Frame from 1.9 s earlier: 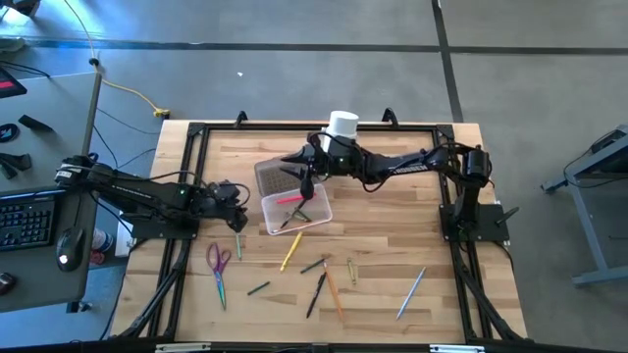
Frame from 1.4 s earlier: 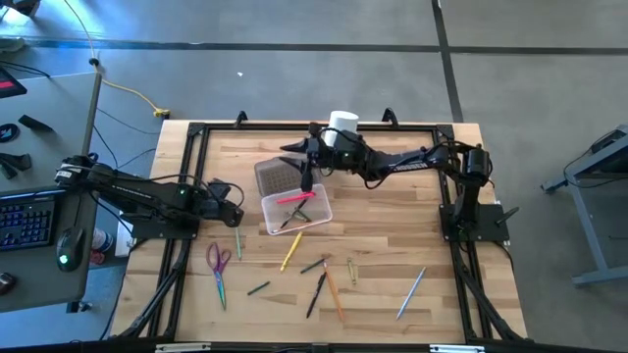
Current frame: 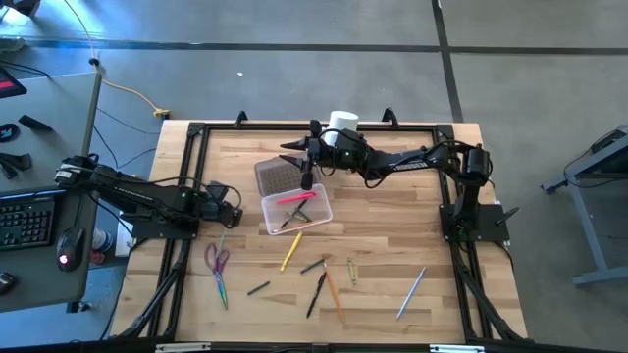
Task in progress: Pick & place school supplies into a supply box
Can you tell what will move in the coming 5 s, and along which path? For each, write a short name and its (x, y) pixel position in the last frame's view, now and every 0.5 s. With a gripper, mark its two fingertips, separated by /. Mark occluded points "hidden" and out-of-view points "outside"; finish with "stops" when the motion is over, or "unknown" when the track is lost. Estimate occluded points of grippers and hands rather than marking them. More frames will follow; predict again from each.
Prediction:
light green pen: (220, 249) (220, 249) (218, 245) (217, 241) (220, 237) (223, 234) (224, 234) (224, 233) (224, 233) (224, 233) (229, 226)
robot's left gripper: (230, 207)/(231, 208) (228, 210)/(235, 213) (227, 212)/(231, 214) (238, 209)/(239, 210) (241, 205)/(242, 206) (244, 205)/(246, 206) (246, 200)/(247, 201) (231, 212)/(237, 220) (219, 219)/(226, 227) (216, 228)/(222, 235) (217, 232)/(223, 240)
robot's right gripper: (280, 156)/(281, 148) (280, 156)/(281, 148) (280, 156)/(281, 148) (280, 156)/(281, 148) (280, 184)/(278, 175) stops

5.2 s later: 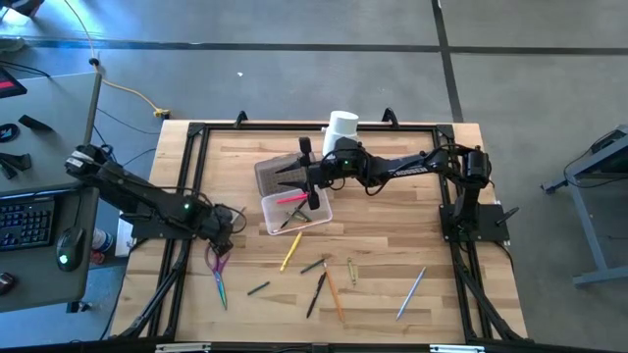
light green pen: (232, 224) (235, 221) (239, 218) (254, 210) (284, 198) (298, 200) (294, 203) stops
robot's left gripper: (216, 234)/(222, 242) (218, 236)/(218, 237) (224, 234)/(225, 235) (234, 219)/(235, 221) (271, 203)/(272, 205) (286, 204)/(287, 208) (278, 199)/(280, 205) (263, 192)/(264, 199) (249, 180)/(252, 186) (230, 224)/(235, 228) (224, 254)/(229, 258)
robot's right gripper: (278, 183)/(276, 174) (278, 182)/(276, 174) (278, 182)/(276, 174) (292, 158)/(293, 150) (308, 166)/(310, 158) (309, 165)/(311, 158) (309, 166)/(311, 159) (310, 168)/(312, 161) (314, 179)/(317, 172) (320, 201)/(321, 194) (327, 224)/(327, 217)

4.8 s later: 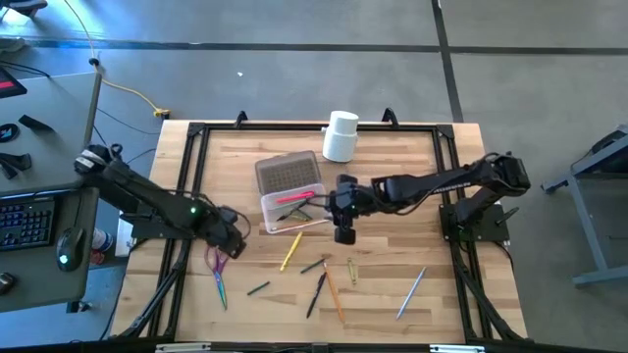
purple-handled scissors: (219, 272) (218, 272) (218, 272) (222, 271) (249, 257) (268, 239) (285, 219) (295, 208) stops
robot's left gripper: (225, 242)/(231, 246) (223, 256)/(228, 260) (224, 253)/(230, 257) (233, 255)/(233, 255) (261, 245)/(261, 245) (295, 205)/(295, 206) (310, 196)/(310, 197) (306, 197)/(306, 205) (308, 195)/(307, 207) (267, 224)/(266, 235) (245, 242)/(247, 252)
robot's right gripper: (324, 218)/(325, 210) (328, 228)/(328, 220) (329, 228)/(328, 220) (328, 228)/(328, 220) (328, 228)/(328, 220) (353, 229)/(355, 222) (355, 229)/(356, 222) (354, 230)/(354, 222) (350, 231)/(350, 223) (352, 239)/(353, 231) (353, 244)/(357, 238)

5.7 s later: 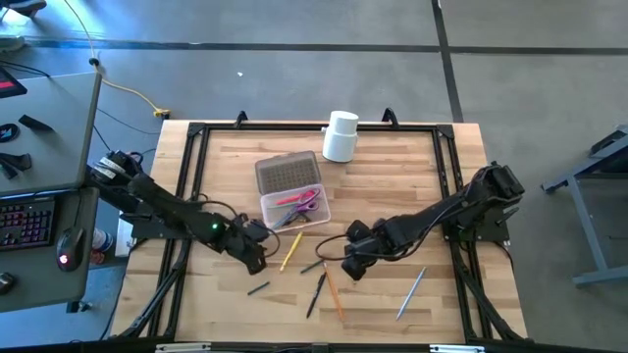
robot's left gripper: (263, 241)/(266, 250) (272, 228)/(276, 237) (273, 224)/(276, 233) (274, 227)/(277, 235) (274, 228)/(277, 237) (274, 228)/(277, 237) (274, 228)/(277, 237) (273, 233)/(275, 242) (263, 223)/(264, 233) (257, 218)/(258, 228) (257, 215)/(259, 225)
robot's right gripper: (355, 255)/(359, 250) (353, 269)/(358, 265) (349, 275)/(354, 271) (337, 265)/(342, 261) (344, 268)/(349, 263) (351, 264)/(356, 260) (356, 264)/(357, 264) (339, 261)/(339, 261) (323, 245)/(323, 245) (300, 209)/(300, 209) (303, 208)/(303, 208)

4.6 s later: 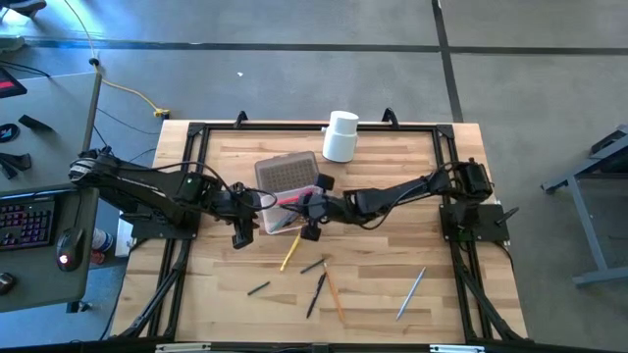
robot's right gripper: (297, 204)/(297, 204) (304, 210)/(304, 210) (312, 215)/(312, 214) (305, 218)/(306, 212) (312, 281)/(311, 274) (384, 305)/(387, 299) (402, 301)/(408, 297) (409, 303)/(416, 300) (409, 295)/(416, 294) (406, 292)/(412, 290) (402, 288)/(403, 288)

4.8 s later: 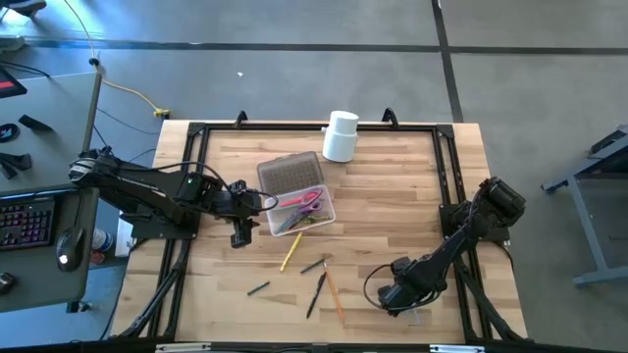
light blue pen: (410, 296) (409, 297) hidden hidden hidden (309, 206) (306, 208) stops
robot's right gripper: (404, 290)/(405, 289) (402, 289)/(402, 289) (345, 252)/(345, 252) (318, 208)/(318, 208) (303, 204)/(303, 204) (308, 201)/(308, 201) (307, 207)/(307, 203) (302, 222)/(302, 216) (312, 261)/(312, 255) (321, 271)/(323, 264) (322, 269)/(324, 262)

